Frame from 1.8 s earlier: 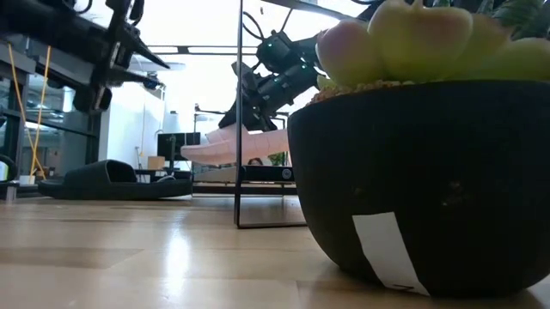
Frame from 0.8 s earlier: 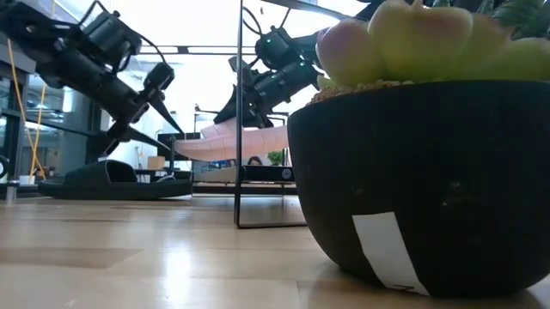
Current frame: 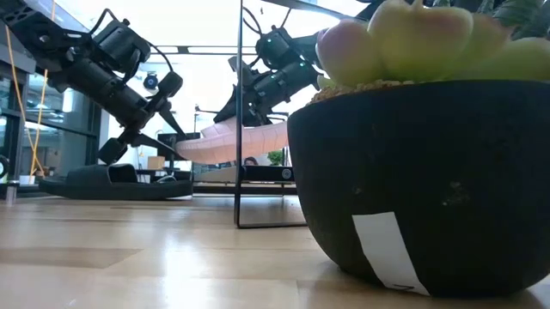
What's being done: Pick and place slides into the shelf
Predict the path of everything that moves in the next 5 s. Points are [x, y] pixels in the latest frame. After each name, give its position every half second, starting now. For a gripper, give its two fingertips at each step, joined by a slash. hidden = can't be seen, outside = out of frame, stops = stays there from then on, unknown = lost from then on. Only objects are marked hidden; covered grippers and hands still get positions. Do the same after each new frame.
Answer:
pink slide sandal: [240, 142] [241, 142] [241, 144] [241, 147] [241, 151] [240, 154] [239, 156] [238, 158] stops
robot's left gripper: [180, 154]/[189, 143] [183, 151]/[186, 147] [182, 151]/[185, 148] [181, 152]/[184, 148] [180, 153]/[183, 149] [179, 154]/[183, 150] [179, 155]/[182, 151] [177, 156]/[184, 148] [171, 163]/[190, 142] [174, 161]/[192, 140] [175, 160]/[192, 139]
robot's right gripper: [216, 129]/[219, 134] [216, 129]/[220, 135] [219, 133]/[222, 138] [222, 137]/[226, 142] [227, 142]/[231, 146] [232, 146]/[236, 150] [245, 144]/[249, 147] [243, 137]/[247, 141] [245, 139]/[249, 143] [265, 151]/[269, 155] [275, 159]/[276, 160]

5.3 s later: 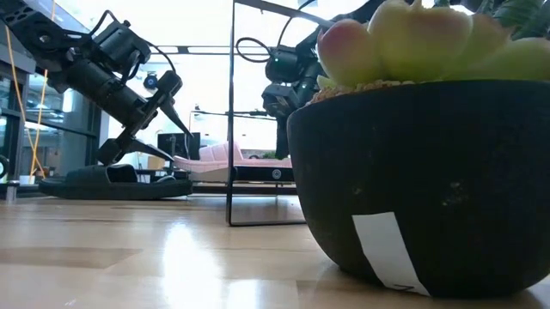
robot's left gripper: [175, 160]/[192, 139] [175, 160]/[193, 139] [176, 159]/[193, 138] [176, 159]/[193, 138] [176, 159]/[193, 138] [176, 159]/[193, 136] [175, 153]/[190, 128] [184, 130]/[192, 103] [179, 104]/[183, 83] [176, 22]/[175, 5] outside
robot's right gripper: [280, 166]/[280, 166] [284, 169]/[284, 169] [279, 167]/[279, 167] [278, 166]/[278, 166] [278, 166]/[278, 166] [272, 163]/[272, 163] [266, 155]/[266, 155] [266, 95]/[266, 95] [313, 78]/[313, 78] [372, 85]/[372, 85] [436, 88]/[436, 88]

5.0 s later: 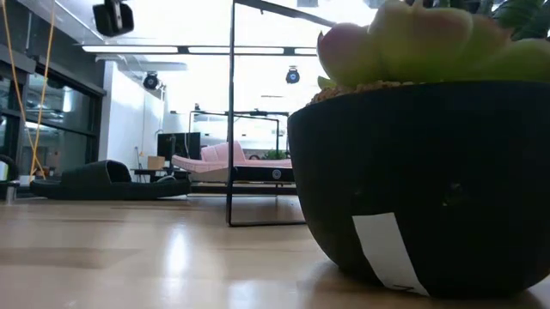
robot's left gripper: outside outside [185, 16]/[188, 2] [188, 24]/[192, 10] [183, 15]/[185, 0] [174, 3]/outside [175, 3]/outside [176, 5]/outside [174, 5]/outside stops
robot's right gripper: [436, 88]/[436, 88] [535, 55]/[536, 66] outside outside outside [540, 76]/outside [541, 81]/outside outside outside outside outside

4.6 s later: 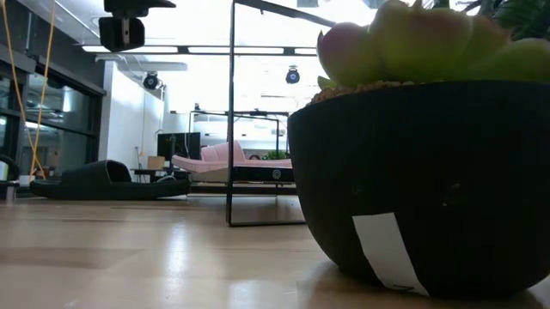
robot's left gripper: [174, 4]/outside [170, 6]/outside [167, 2]/outside [167, 2]/outside [164, 7]/outside [156, 6]/outside [146, 8]/outside [144, 11]/outside [145, 11]/outside [149, 14]/outside [151, 16]/outside
robot's right gripper: outside outside outside outside outside outside outside [548, 175]/[544, 147] outside outside outside

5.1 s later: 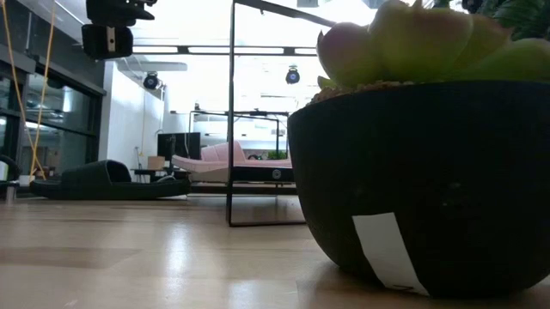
robot's left gripper: [151, 16]/outside [159, 18]/[160, 1] [173, 15]/outside outside outside outside outside outside outside outside outside
robot's right gripper: outside [523, 66]/[524, 66] [458, 38]/[459, 39] outside outside outside outside outside outside outside outside

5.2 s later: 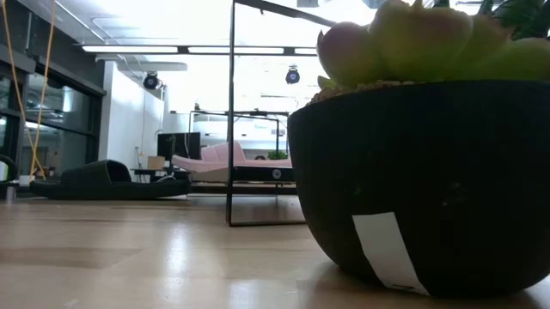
pink slide sandal: hidden hidden hidden hidden hidden hidden hidden [263, 6] [304, 21] [294, 49] [266, 77]
robot's left gripper: outside outside outside outside outside outside outside [226, 4]/outside [227, 9]/outside outside outside
robot's right gripper: outside outside outside outside outside outside outside outside outside [332, 2]/[334, 9] [319, 53]/[322, 60]

